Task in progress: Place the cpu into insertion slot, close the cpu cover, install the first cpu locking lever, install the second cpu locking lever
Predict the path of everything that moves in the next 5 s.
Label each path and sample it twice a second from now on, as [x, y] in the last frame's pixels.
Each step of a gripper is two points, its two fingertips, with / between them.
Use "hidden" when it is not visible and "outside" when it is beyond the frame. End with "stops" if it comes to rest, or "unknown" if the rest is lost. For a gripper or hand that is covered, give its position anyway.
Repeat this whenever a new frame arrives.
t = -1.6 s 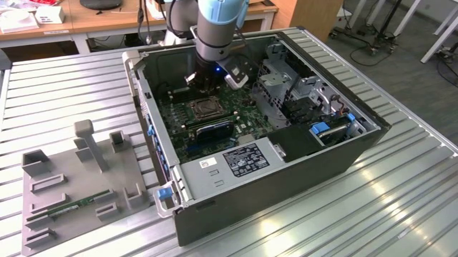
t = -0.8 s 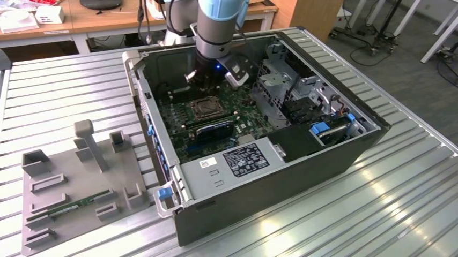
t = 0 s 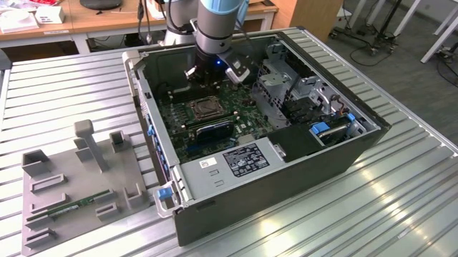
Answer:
gripper: [206, 91]/[206, 91] [207, 90]/[206, 90] [208, 94]/[208, 94] [211, 98]/[210, 98] [213, 102]/[213, 102] [213, 103]/[213, 103] [211, 103]/[211, 104] stops

